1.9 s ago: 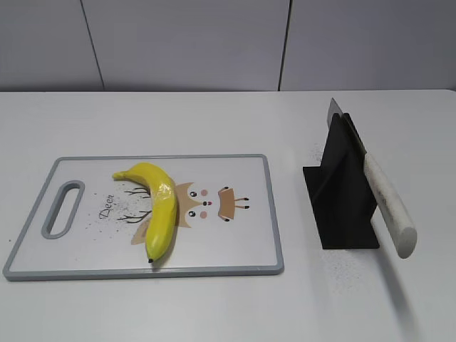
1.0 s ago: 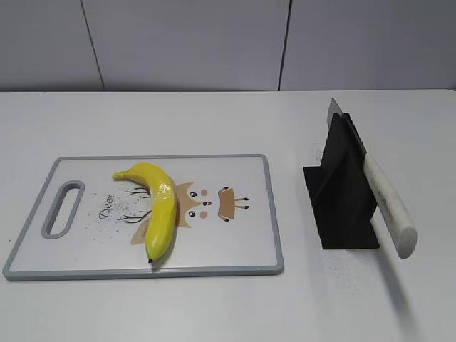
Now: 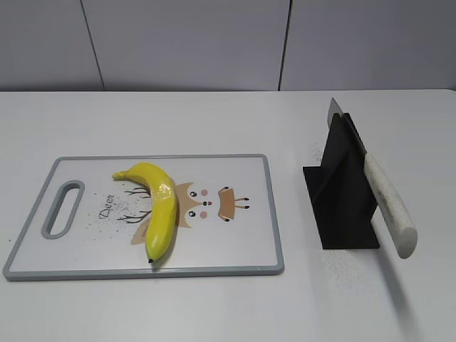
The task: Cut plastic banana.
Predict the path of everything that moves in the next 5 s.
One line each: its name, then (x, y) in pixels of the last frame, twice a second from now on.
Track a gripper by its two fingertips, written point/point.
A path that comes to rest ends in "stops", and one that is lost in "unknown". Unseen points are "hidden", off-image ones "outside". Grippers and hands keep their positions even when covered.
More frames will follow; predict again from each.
knife with white handle: (368, 166) (368, 166) (368, 166) (368, 166) (370, 148) (376, 91) (362, 41) (299, 39) (194, 102) (187, 105) (183, 119)
robot's left gripper: outside outside outside outside outside outside outside outside (71, 43)/(78, 82) (107, 110)/(110, 136) (109, 131)/(110, 133)
robot's right gripper: outside outside (400, 179)/(449, 174) (366, 218)/(409, 217) (373, 222)/(387, 223) (398, 165)/(413, 167) (415, 73)/(427, 68) (358, 66)/(362, 57) (272, 110)/(271, 101) (258, 114)/(257, 105) (251, 126)/(250, 117)

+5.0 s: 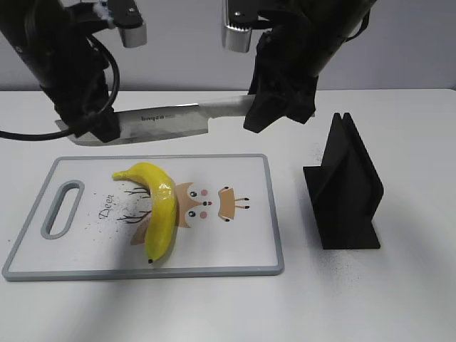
knife with white handle: (183, 120) (189, 179) (186, 147) (190, 121) (202, 102) (245, 79) (304, 85) (369, 105) (388, 130) (373, 155) (367, 165)
robot's left gripper: (112, 133)/(112, 135) (133, 197)/(133, 199) (130, 189)/(131, 191) (110, 119)/(110, 121) (114, 93)/(123, 126) (21, 50)/(60, 68) outside outside outside stops
robot's right gripper: (251, 126)/(250, 117) (248, 192)/(248, 184) (249, 179)/(249, 170) (257, 111)/(256, 101) (264, 109)/(264, 100) (284, 99)/(290, 92) (318, 111)/(330, 108) (414, 122)/(429, 122) (401, 157)/(415, 158) (384, 192)/(398, 193) (363, 205)/(412, 207)

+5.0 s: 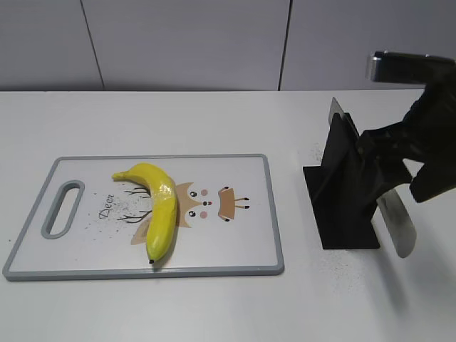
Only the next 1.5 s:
robot's right gripper: (365, 202)/(415, 203) outside outside outside

